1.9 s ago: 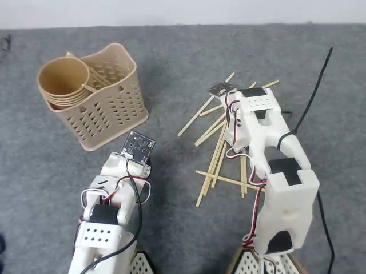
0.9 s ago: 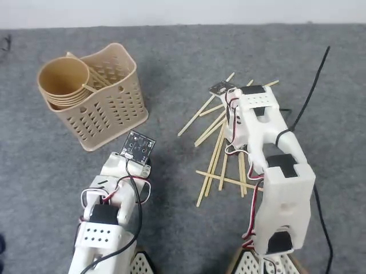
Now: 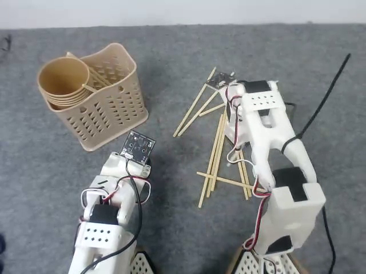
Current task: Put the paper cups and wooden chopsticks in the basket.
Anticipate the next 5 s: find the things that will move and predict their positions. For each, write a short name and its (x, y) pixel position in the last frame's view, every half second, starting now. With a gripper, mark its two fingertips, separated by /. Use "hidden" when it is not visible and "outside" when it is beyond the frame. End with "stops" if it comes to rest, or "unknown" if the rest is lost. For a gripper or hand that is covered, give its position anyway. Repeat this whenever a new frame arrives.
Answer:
wooden chopstick: hidden (259, 143) (259, 144) (259, 144) (250, 143) (240, 123) (215, 68) (132, 45) (89, 41) (75, 35) (73, 35)
wooden chopstick: hidden (271, 139) (271, 140) (269, 139) (255, 140) (241, 124) (217, 69) (134, 45) (91, 41) (77, 35) (75, 35)
right gripper: (231, 124)/(252, 121) (249, 143)/(269, 137) (259, 153)/(277, 144) (254, 151)/(270, 143) (248, 148)/(257, 144) (242, 130)/(247, 127) (218, 79)/(224, 75) (134, 48)/(139, 43) (100, 50)/(104, 45) (90, 48)/(94, 44) (91, 50)/(96, 45)

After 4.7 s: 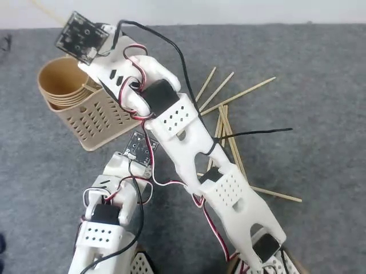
wooden chopstick: (233, 153) (233, 153) (233, 153) (233, 153) (233, 153) (233, 153) (233, 153) (233, 153) (237, 153) (242, 154) (181, 90)
wooden chopstick: (236, 151) (236, 151) (236, 151) (236, 151) (236, 151) (236, 151) (236, 151) (236, 151) (239, 151) (244, 152) (184, 88)
wooden chopstick: (77, 33) (73, 36) hidden hidden hidden (116, 64) stops
wooden chopstick: (79, 33) (75, 36) hidden hidden hidden (118, 62) stops
right gripper: (93, 47)/(97, 42) (91, 52)/(95, 47) (93, 56)/(104, 46) (121, 74)/(137, 62) (166, 100)/(181, 91) (210, 126)/(226, 121) (225, 138)/(241, 133) (220, 140)/(237, 135) (227, 141)/(239, 137) (236, 143)/(241, 140) (179, 88)/(185, 85)

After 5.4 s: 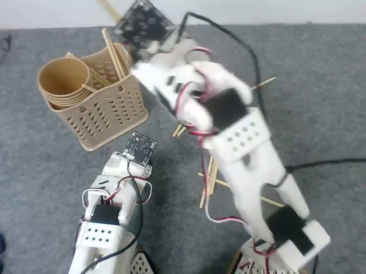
wooden chopstick: (133, 39) (96, 36) (91, 43) (98, 57) (104, 67) stops
wooden chopstick: (135, 38) (98, 35) (93, 43) (100, 55) (106, 66) stops
wooden chopstick: (116, 64) hidden hidden hidden (97, 75) stops
wooden chopstick: (118, 62) hidden hidden hidden (128, 81) stops
left gripper: (138, 160)/(144, 162) (138, 160)/(144, 162) (139, 160)/(144, 162) (139, 160)/(144, 162) (141, 157)/(148, 159) (151, 138)/(163, 143) (162, 119)/(178, 128) (169, 111)/(186, 121) (174, 110)/(189, 119) (180, 110)/(192, 118) (186, 108)/(196, 117)
right gripper: (134, 45)/(140, 40) (95, 38)/(101, 33) (119, 45)/(128, 38) (174, 57)/(188, 48) (223, 73)/(240, 63) (243, 102)/(259, 96) (264, 131)/(279, 129) (277, 144)/(291, 145) (284, 147)/(298, 149) (292, 150)/(304, 153) (292, 150)/(304, 153)

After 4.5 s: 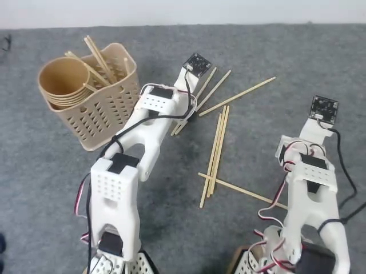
beige perforated basket: (96, 98) (96, 98) (96, 98) (96, 98) (96, 98) (96, 98) (96, 98) (98, 99) (104, 102) (110, 128) (90, 129)
stack of brown paper cups: (65, 84) (65, 84) (65, 84) (65, 84) (65, 84) (65, 84) (65, 84) (69, 84) (78, 86) (136, 144) (104, 132)
wooden chopstick: (203, 102) (204, 101) (210, 99) (205, 87) (173, 64) (133, 46) (103, 40) (109, 49) (118, 67) hidden hidden
wooden chopstick: (104, 67) (104, 67) (104, 67) (104, 67) (104, 67) (104, 67) hidden hidden (110, 73) hidden hidden
wooden chopstick: (106, 66) (106, 66) (106, 66) (106, 66) (106, 66) (106, 66) hidden hidden (112, 72) hidden hidden
wooden chopstick: (97, 75) (97, 75) (97, 75) (97, 75) (97, 75) (97, 75) hidden hidden (105, 77) hidden hidden
left gripper: (180, 110)/(192, 118) (186, 108)/(196, 117) (197, 104)/(203, 112) (195, 92)/(199, 96) (165, 71)/(171, 74) (128, 50)/(134, 51) (101, 36)/(107, 36) (115, 42)/(127, 42) (143, 59)/(169, 60) (164, 101)/(187, 108) (121, 85)/(144, 88)

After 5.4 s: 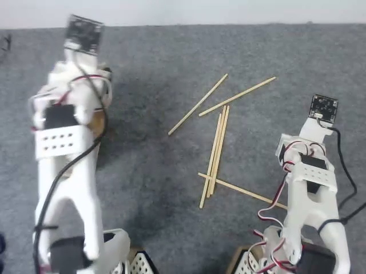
beige perforated basket: (73, 129) (60, 122) stops
stack of brown paper cups: (79, 123) (38, 120) hidden (38, 120) stops
wooden chopstick: (198, 104) (198, 104) (198, 104) (198, 104) (198, 104) (198, 104) (200, 107) (200, 107) (202, 110) (203, 120) (204, 124)
wooden chopstick: (220, 150) (220, 150) (220, 150) (220, 150) (220, 150) (220, 150) (220, 150) (220, 150) (220, 150) (222, 151) (226, 154)
left gripper: (86, 73)/(109, 72) (24, 59)/(51, 54) (56, 65)/(88, 64) (166, 100)/(186, 108) (176, 104)/(194, 114) (186, 107)/(202, 118) (192, 108)/(200, 119) (190, 108)/(200, 120) (193, 113)/(201, 126) (194, 123)/(199, 133) (200, 124)/(203, 129)

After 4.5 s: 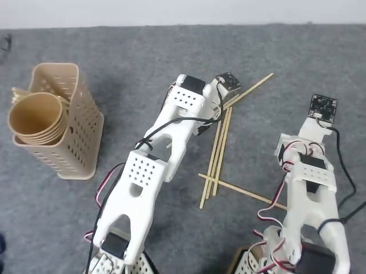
wooden chopstick: (203, 120) (204, 124) (215, 62) (50, 27) (52, 50) (42, 51) (50, 63) (58, 75) (62, 81) stops
left gripper: (194, 123)/(199, 133) (200, 124)/(203, 129) (196, 79)/(200, 83) (46, 23)/(54, 23) (49, 55)/(56, 54) (51, 52)/(61, 51) (87, 63)/(104, 64) (123, 74)/(147, 77) (182, 104)/(207, 112) (207, 137)/(225, 146) (218, 148)/(234, 158)
right gripper: (291, 148)/(304, 151) (291, 148)/(304, 151) (291, 148)/(304, 151) (291, 148)/(304, 151) (291, 148)/(304, 151) (292, 148)/(304, 152) (293, 148)/(306, 152) (295, 149)/(307, 153) (303, 150)/(314, 156) stops

